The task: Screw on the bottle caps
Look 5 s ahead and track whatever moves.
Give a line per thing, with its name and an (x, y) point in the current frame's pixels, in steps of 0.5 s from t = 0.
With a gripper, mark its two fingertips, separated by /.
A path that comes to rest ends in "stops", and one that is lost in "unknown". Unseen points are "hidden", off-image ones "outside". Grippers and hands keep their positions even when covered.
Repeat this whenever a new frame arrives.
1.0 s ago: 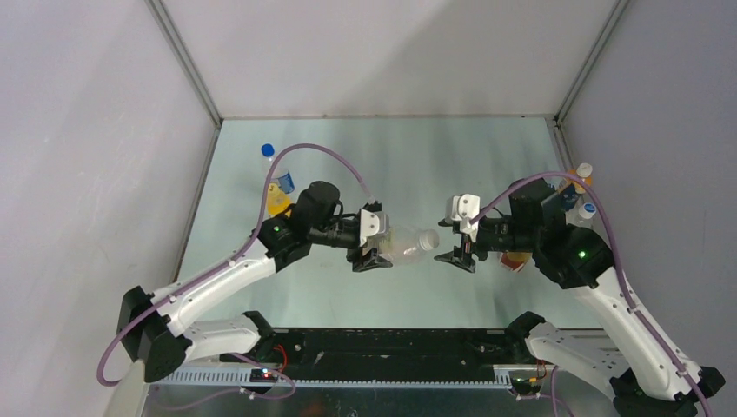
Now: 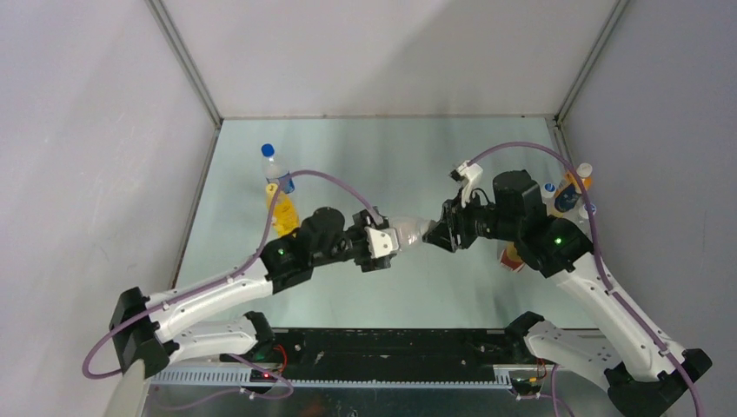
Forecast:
clear bottle with white cap: (405, 234) (396, 227) (397, 245) (400, 245) (400, 244) (402, 238) (403, 234) (401, 245) (404, 251) (404, 249) (406, 231)
robot's left gripper: (389, 221)/(396, 251) (378, 217)/(385, 246) (383, 235)/(386, 265) (387, 235)/(389, 266) (388, 235)/(390, 265) (385, 228)/(392, 258) (384, 215)/(394, 245) (387, 236)/(390, 267) (393, 240)/(394, 271) (393, 239)/(395, 269) (390, 223)/(402, 252)
robot's right gripper: (425, 235)/(433, 227) (431, 240)/(443, 222) (435, 256)/(440, 229) (428, 258)/(430, 232) (426, 248)/(427, 237) (423, 237)/(430, 229) (430, 229)/(442, 214) (438, 254)/(446, 223) (433, 261)/(435, 235) (428, 252)/(430, 236) (428, 224)/(440, 215)

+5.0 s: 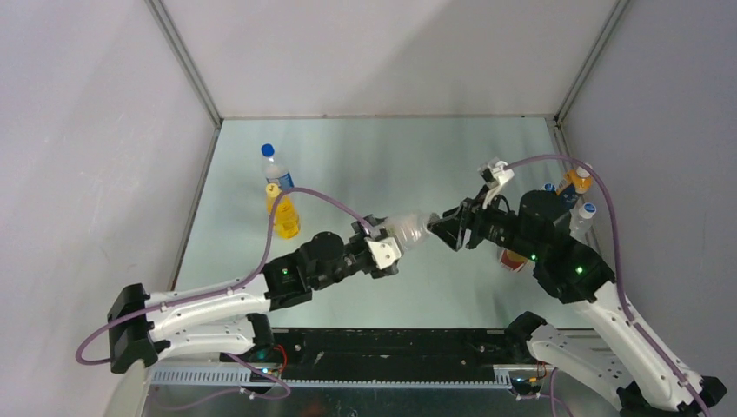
clear bottle with white cap: (407, 230) (410, 224) (414, 222) (416, 222) (417, 226) (437, 231) (462, 238) (479, 242) stops
robot's left gripper: (390, 221)/(403, 250) (397, 216)/(414, 242) (402, 215)/(420, 242) (403, 215)/(421, 241) (407, 219)/(424, 246) (406, 219)/(426, 251) (385, 214)/(410, 241) (382, 212)/(408, 239) (381, 212)/(408, 238) (366, 202)/(394, 225) (255, 151)/(299, 164)
robot's right gripper: (428, 224)/(442, 214) (423, 220)/(443, 206) (416, 210)/(433, 197) (415, 207)/(432, 195) (417, 199)/(428, 192) (423, 205)/(434, 197) (463, 202)/(478, 196) (475, 208)/(490, 204) (476, 210)/(491, 208) (473, 209)/(510, 203) (529, 205)/(575, 203)

